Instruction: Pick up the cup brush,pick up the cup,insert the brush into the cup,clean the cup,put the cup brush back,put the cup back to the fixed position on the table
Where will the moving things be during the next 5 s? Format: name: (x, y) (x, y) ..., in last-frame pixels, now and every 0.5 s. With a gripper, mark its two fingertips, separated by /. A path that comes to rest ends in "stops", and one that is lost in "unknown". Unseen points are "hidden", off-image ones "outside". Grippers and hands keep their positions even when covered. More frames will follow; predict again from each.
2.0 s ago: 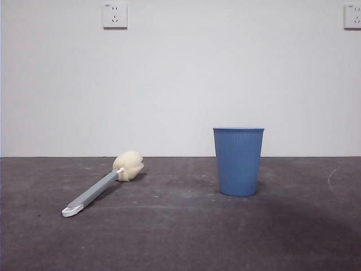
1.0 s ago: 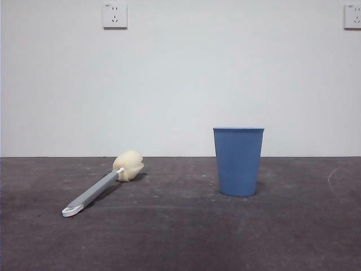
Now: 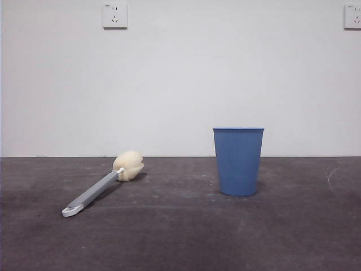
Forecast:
sponge cup brush with grey handle: (109, 180) (109, 180) (109, 180) (109, 180) (109, 180) (114, 179) (113, 170) (120, 116) (97, 56) stops
left gripper: outside (10, 89)/(55, 68) (39, 168)/(92, 166) (54, 198)/(105, 203) (60, 204)/(102, 208) (74, 202)/(89, 208) (71, 189)/(86, 196) (71, 134)/(87, 139) (25, 70)/(43, 77) (22, 68)/(41, 75) (19, 69)/(38, 76)
right gripper: outside outside outside outside outside outside outside (318, 8)/(360, 64) (267, 118)/(309, 146) (234, 159)/(276, 171) (219, 180)/(249, 183)

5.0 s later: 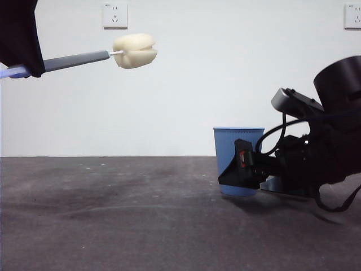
sponge cup brush with grey handle: (96, 56) (96, 57) (96, 57) (100, 61) (108, 89) (131, 114) (143, 122) (144, 130) (114, 121) (148, 131) (99, 114)
blue ribbed cup: (239, 161) (239, 160) (241, 157) (241, 115) (258, 115) (267, 121) (245, 121) (231, 123) (234, 123) (225, 123) (225, 123)
left gripper: (19, 69)/(38, 76) (19, 69)/(38, 76) (19, 69)/(38, 76) (9, 73)/(28, 82) (0, 92)/(3, 103) (14, 114)/(18, 126) (32, 124)/(37, 136) (31, 129)/(35, 141) (7, 107)/(8, 118) (38, 134)/(45, 146) (12, 105)/(14, 116)
right gripper: (219, 181)/(249, 183) (216, 167)/(241, 171) (217, 169)/(239, 172) (221, 134)/(243, 136) (263, 145)/(269, 129) (289, 151)/(281, 135) (272, 151)/(259, 136) (261, 154)/(246, 137) (263, 155)/(249, 138) (253, 155)/(240, 138) (250, 155)/(240, 139)

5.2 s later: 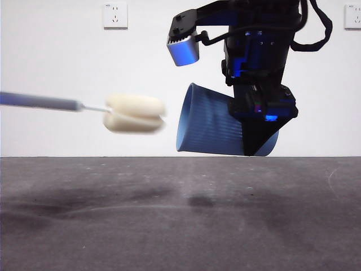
sponge cup brush with grey handle: (77, 106) (79, 107) (96, 149) (105, 180) (103, 181) stops
blue ribbed cup: (225, 123) (214, 44) (215, 9) (220, 0) (215, 3) (220, 34) (223, 122) (226, 155) (228, 160) stops
left gripper: (0, 92)/(0, 103) (11, 122)/(26, 129) (42, 174)/(60, 179) (65, 204)/(90, 207) (63, 183)/(99, 180) (38, 110)/(71, 100) (14, 64)/(46, 45) (11, 58)/(43, 37) (9, 59)/(40, 39) (4, 62)/(35, 44) (3, 63)/(33, 46)
right gripper: (248, 155)/(240, 139) (206, 67)/(235, 65) (196, 21)/(238, 27) (197, 7)/(241, 16) (191, 10)/(235, 21) (194, 54)/(233, 62) (199, 143)/(233, 143) (205, 173)/(236, 172) (206, 177)/(238, 175) (213, 192)/(252, 190) (258, 99)/(302, 109)

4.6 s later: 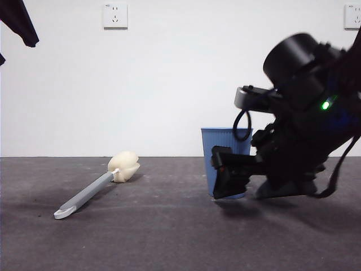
left gripper: (2, 63)/(33, 45) (3, 63)/(33, 46) (10, 57)/(23, 52) (12, 55)/(19, 54) outside outside outside outside outside outside outside
right gripper: (215, 196)/(257, 195) (271, 73)/(314, 86) (315, 24)/(339, 40) (332, 14)/(341, 22) (333, 15)/(340, 20) (354, 3)/(358, 6) outside outside outside outside outside

